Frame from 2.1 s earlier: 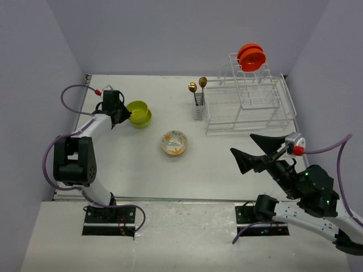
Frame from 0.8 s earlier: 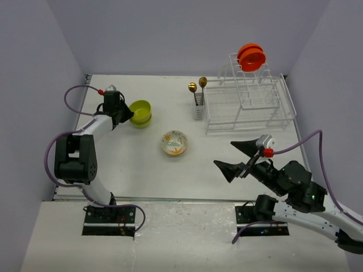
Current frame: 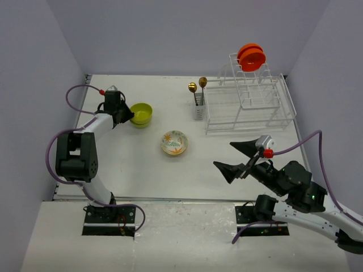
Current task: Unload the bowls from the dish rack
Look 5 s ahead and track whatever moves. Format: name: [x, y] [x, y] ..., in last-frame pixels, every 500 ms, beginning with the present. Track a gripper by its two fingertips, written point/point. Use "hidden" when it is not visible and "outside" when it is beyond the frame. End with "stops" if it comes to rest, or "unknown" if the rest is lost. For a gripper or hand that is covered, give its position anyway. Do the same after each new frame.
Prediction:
orange bowl: [252, 60] [252, 60] [252, 60] [252, 60] [252, 60] [252, 59] [253, 56] [256, 52] [257, 48] [229, 76] [175, 130]
robot's left gripper: [131, 116]/[133, 115] [124, 117]/[138, 108] [109, 103]/[126, 93] [99, 134]/[119, 128] [100, 133]/[121, 128] [104, 133]/[125, 129] [105, 133]/[125, 129] [105, 133]/[125, 129] [105, 133]/[125, 129] [102, 133]/[123, 128] [91, 101]/[115, 102]
robot's right gripper: [214, 161]/[229, 143] [214, 161]/[229, 143] [221, 124]/[242, 120] [250, 62]/[256, 78] [256, 46]/[253, 60] [255, 49]/[254, 50] [255, 51]/[255, 52] [259, 46]/[258, 47] [262, 42]/[261, 42] [229, 51]/[230, 51] [167, 149]/[167, 148]

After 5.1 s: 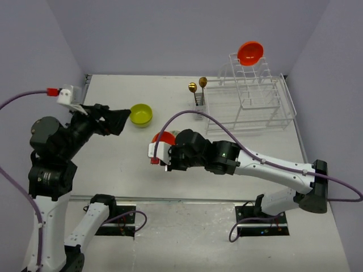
orange bowl: [164, 142] [163, 142] [156, 131] [144, 135] [138, 149] stops
robot's left gripper: [110, 106]/[130, 109] [146, 128]/[159, 131] [149, 134]/[150, 134] [132, 135]/[132, 135] [128, 155]/[129, 155] [120, 154]/[137, 145] [77, 128]/[99, 119] [80, 139]/[102, 130] [86, 137]/[108, 130] stops
robot's right gripper: [165, 159]/[165, 159] [164, 161]/[164, 160] [154, 150]/[154, 150] [159, 151]/[165, 128] [213, 116]/[235, 104] [233, 99]/[256, 99] [256, 64]/[262, 80] [258, 46]/[255, 64] [255, 37]/[252, 53] [251, 36]/[250, 46] [249, 40]/[249, 43]

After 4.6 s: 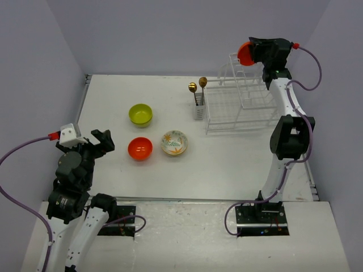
orange bowl: [250, 53] [249, 53] [249, 52] [250, 48] [237, 49] [204, 97] [189, 141] [191, 143] [186, 141] [172, 140] [144, 139]
robot's left gripper: [86, 137]/[108, 130] [86, 137]/[108, 130] [86, 137]/[108, 130] [86, 136]/[109, 130] [87, 136]/[110, 129] [90, 106]/[114, 101] [166, 120]/[182, 126] [175, 129]/[188, 135] [179, 136]/[179, 136] [168, 137]/[168, 137] [123, 136]/[123, 136]
robot's right gripper: [250, 39]/[250, 45] [249, 42]/[249, 43] [249, 46]/[249, 47] [252, 41]/[251, 41] [249, 31]/[249, 31] [187, 124]/[187, 123] [191, 162]/[191, 161] [193, 160]/[193, 159] [186, 158]/[186, 157] [184, 162]/[188, 144] [197, 154]/[212, 134]

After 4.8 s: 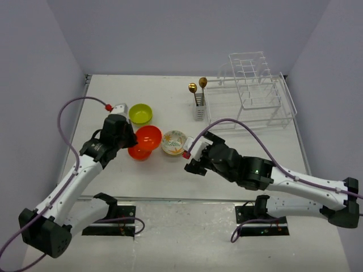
orange bowl: [148, 138] [137, 143] [137, 144] [140, 146] stops
robot's left gripper: [137, 137]/[137, 137] [122, 145]/[122, 145] [126, 146]/[126, 146] [129, 147]/[129, 147] [127, 147]/[127, 147] [127, 146]/[128, 146] [128, 147]/[128, 147] [118, 145]/[134, 138] [81, 130]/[104, 119] [72, 144]/[94, 132] [75, 143]/[98, 132]
robot's right gripper: [192, 158]/[203, 137] [200, 153]/[218, 134] [197, 157]/[214, 138] [201, 156]/[218, 138] [200, 158]/[216, 139] [200, 159]/[217, 140] [199, 161]/[215, 141] [200, 161]/[215, 141] [228, 131]/[252, 128] [247, 137]/[270, 137] [249, 138]/[273, 140]

